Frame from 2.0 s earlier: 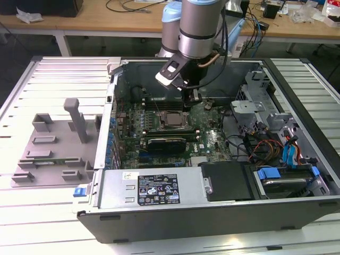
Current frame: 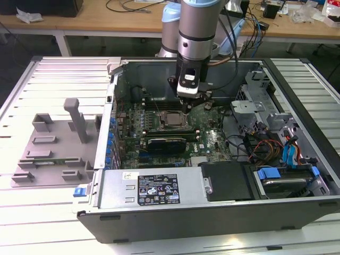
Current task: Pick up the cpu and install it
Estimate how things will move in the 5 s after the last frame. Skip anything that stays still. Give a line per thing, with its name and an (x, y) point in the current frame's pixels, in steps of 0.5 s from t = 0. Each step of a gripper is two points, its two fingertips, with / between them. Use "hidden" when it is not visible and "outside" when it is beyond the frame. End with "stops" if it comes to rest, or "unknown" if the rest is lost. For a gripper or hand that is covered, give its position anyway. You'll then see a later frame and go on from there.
gripper: (186, 112)/(186, 112) (186, 112)/(186, 112) (187, 113)/(187, 113) (187, 113)/(187, 113) (187, 113)/(187, 113) (187, 113)/(187, 113) (184, 113)/(184, 113) (177, 115)/(177, 115) (172, 115)/(171, 115) (167, 116)/(166, 116) (164, 118)/(164, 118)

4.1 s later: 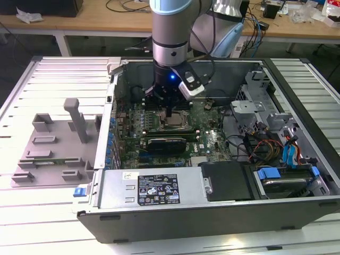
gripper: (170, 115)/(170, 115) (167, 116)/(166, 116) (164, 119)/(164, 119) (163, 120)/(163, 120) (163, 120)/(163, 120) (163, 120)/(163, 120) (163, 120)/(163, 120) (163, 120)/(163, 120) (163, 120)/(163, 120) (163, 116)/(163, 116) (171, 116)/(171, 116)

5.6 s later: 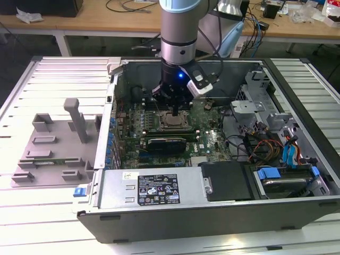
gripper: (175, 114)/(175, 114) (175, 112)/(175, 112) (175, 111)/(175, 111) (175, 111)/(175, 111) (175, 111)/(175, 111) (175, 111)/(175, 111) (176, 110)/(175, 110) (176, 109)/(175, 109) (176, 109)/(175, 109) (176, 108)/(176, 108) (176, 106)/(176, 106)

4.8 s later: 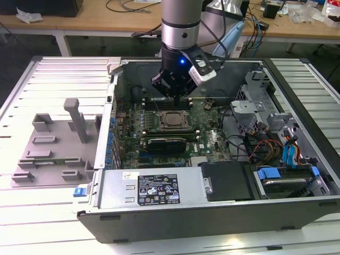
gripper: (176, 106)/(176, 106) (176, 106)/(176, 106) (174, 106)/(174, 106) (171, 106)/(171, 106) (170, 104)/(170, 104) (171, 102)/(170, 102) (169, 101)/(169, 101) (159, 102)/(159, 102) (152, 102)/(152, 102) stops

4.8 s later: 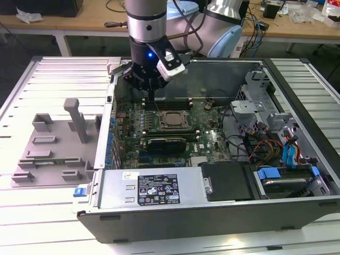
metal CPU socket lever: (156, 104) (156, 104) (156, 104) (156, 104) (157, 104) (159, 104) (161, 104) (163, 104) (166, 105) (168, 106) (170, 106)
gripper: (152, 100)/(152, 100) (150, 99)/(150, 99) (148, 98)/(148, 98) (148, 97)/(147, 97) (148, 98)/(148, 99) (152, 99)/(152, 99) (160, 99)/(160, 99) (165, 100)/(165, 100) (169, 100)/(169, 100) stops

